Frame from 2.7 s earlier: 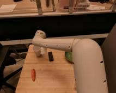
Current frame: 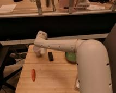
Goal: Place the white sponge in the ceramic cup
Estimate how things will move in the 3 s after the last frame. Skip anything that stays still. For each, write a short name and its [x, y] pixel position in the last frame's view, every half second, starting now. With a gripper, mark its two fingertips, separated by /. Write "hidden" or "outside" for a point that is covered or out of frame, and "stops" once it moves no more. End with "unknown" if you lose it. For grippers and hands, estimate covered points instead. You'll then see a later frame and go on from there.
white sponge: [43, 50] [41, 48] [38, 46] [36, 46] [37, 47] stops
robot's right gripper: [45, 45]/[44, 45] [43, 43]/[42, 43] [38, 41]/[37, 41] [38, 40]/[32, 41] [40, 41]/[28, 42] [41, 41]/[29, 42] [41, 40]/[29, 41]

